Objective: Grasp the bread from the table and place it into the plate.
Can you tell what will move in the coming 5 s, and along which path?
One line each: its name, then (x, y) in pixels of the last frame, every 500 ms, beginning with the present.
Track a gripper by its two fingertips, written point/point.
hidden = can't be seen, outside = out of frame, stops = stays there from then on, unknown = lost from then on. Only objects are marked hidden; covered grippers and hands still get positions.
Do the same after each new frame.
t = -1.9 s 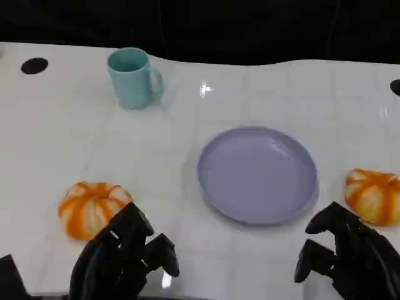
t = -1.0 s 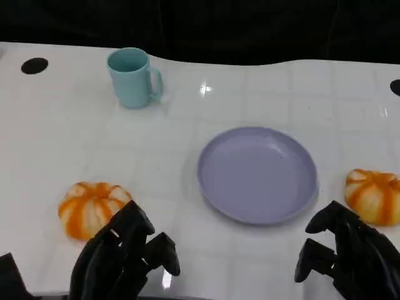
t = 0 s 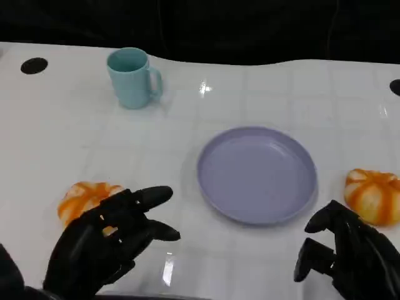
orange-striped bread bun: (96, 211) (96, 211) (96, 211) (96, 211) (96, 211) (96, 211) (96, 211) (96, 211) (96, 209) (97, 204) (96, 196)
left gripper: (179, 236)/(172, 191) (163, 250)/(164, 181) (146, 259)/(154, 177) (131, 263)/(146, 180) (115, 251)/(129, 171) (109, 247)/(124, 170) (102, 248)/(119, 178) (97, 248)/(115, 185) (98, 241)/(114, 180) (99, 232)/(112, 174) (97, 222)/(111, 170)

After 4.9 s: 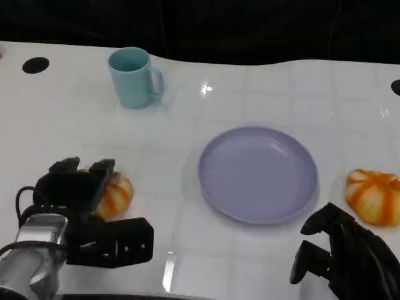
orange-striped bread bun: (96, 196) (97, 195) (95, 194) (95, 192) (107, 181) (121, 169) (146, 159) (173, 156) (193, 159) (215, 161) (236, 163)
left gripper: (99, 222)/(111, 169) (92, 221)/(112, 174) (88, 220)/(109, 178) (88, 217)/(108, 179) (100, 207)/(119, 168) (113, 195)/(132, 157) (136, 183)/(157, 146) (162, 181)/(184, 143) (181, 183)/(204, 146) (202, 185)/(226, 149) (223, 186)/(248, 152)
right gripper: (292, 283)/(302, 232) (292, 282)/(302, 232) (292, 282)/(302, 232) (292, 282)/(301, 232) (291, 282)/(300, 232) (291, 283)/(300, 233) (291, 285)/(299, 235) (290, 287)/(299, 237) (288, 287)/(298, 237) stops

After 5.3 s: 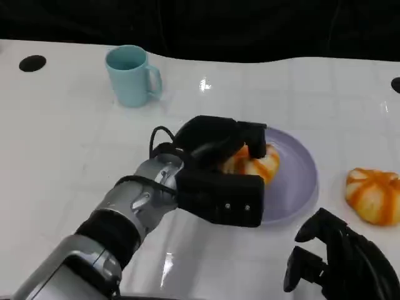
orange-striped bread bun: (246, 166) (262, 183) stops
left gripper: (232, 187)/(258, 156) (238, 187)/(273, 132) (241, 181)/(276, 119) (238, 186)/(257, 124) (230, 188)/(243, 133) (211, 186)/(223, 149) (196, 212)/(191, 178) (184, 237)/(176, 209) (173, 255)/(163, 231) (168, 263)/(159, 237) (166, 264)/(156, 239)

